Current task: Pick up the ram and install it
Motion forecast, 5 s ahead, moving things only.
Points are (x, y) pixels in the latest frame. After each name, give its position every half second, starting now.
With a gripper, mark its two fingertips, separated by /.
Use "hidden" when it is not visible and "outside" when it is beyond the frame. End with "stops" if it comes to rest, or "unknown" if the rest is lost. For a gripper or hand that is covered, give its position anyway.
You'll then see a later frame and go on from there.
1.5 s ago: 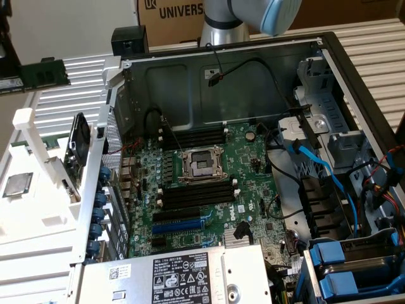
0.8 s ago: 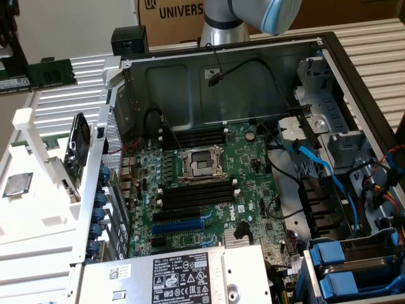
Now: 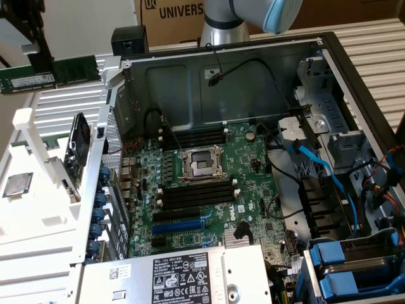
green RAM stick: (49, 75) (67, 72) (84, 70) (102, 68) (124, 65) (138, 64) (149, 65) (162, 67) (176, 72) (185, 78) (189, 86)
black robot gripper: (44, 72)/(45, 69) (62, 70)/(63, 67) (81, 68)/(82, 64) (101, 65)/(101, 62) (123, 63)/(124, 60) (137, 62)/(138, 59) (149, 63)/(149, 60) (162, 66)/(162, 63) (175, 71)/(175, 68) (185, 77)/(185, 73) (190, 84)/(190, 81)

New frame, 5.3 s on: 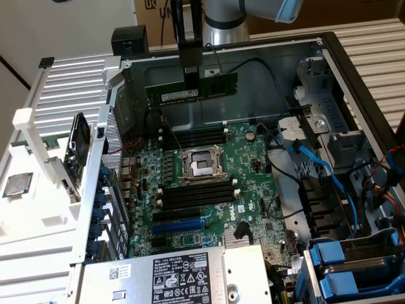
green RAM stick: (192, 91) (194, 94) (194, 96) (194, 96) (194, 96) (194, 96) (194, 96) (194, 96) (194, 97) (194, 97) (195, 102)
black robot gripper: (192, 89)/(192, 85) (194, 93)/(194, 90) (194, 94)/(194, 91) (194, 94)/(194, 91) (194, 94)/(194, 91) (194, 94)/(194, 91) (194, 94)/(194, 91) (194, 94)/(194, 91) (193, 95)/(193, 92) (193, 95)/(193, 92) (195, 100)/(195, 97)

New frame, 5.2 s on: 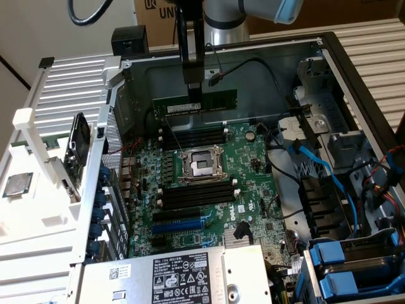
green RAM stick: (196, 105) (196, 112) (196, 122) (197, 133) (198, 140) (198, 145) (199, 151) (198, 157) (197, 163) (197, 169) (197, 175)
black robot gripper: (196, 103)/(196, 99) (196, 111)/(196, 107) (197, 120)/(197, 117) (198, 131)/(198, 128) (198, 138)/(198, 135) (199, 144)/(199, 141) (198, 150)/(198, 147) (198, 156)/(198, 153) (197, 162)/(197, 159) (197, 168)/(197, 165) (197, 174)/(197, 171)

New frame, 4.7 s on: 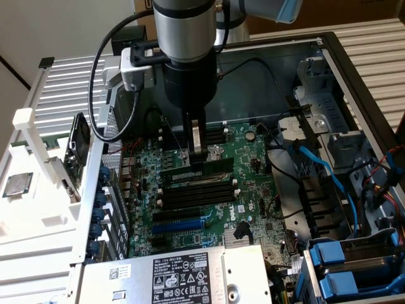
green RAM stick: (197, 172) (197, 177) (198, 179) (198, 180) (197, 181) (197, 182) (198, 183) (198, 184) (198, 185) stops
black robot gripper: (197, 171)/(197, 168) (197, 176)/(197, 173) (197, 178)/(197, 175) (197, 179)/(197, 176) (196, 180)/(196, 177) (197, 181)/(197, 178) (198, 182)/(198, 179) (198, 183)/(198, 180) (198, 184)/(198, 181) stops

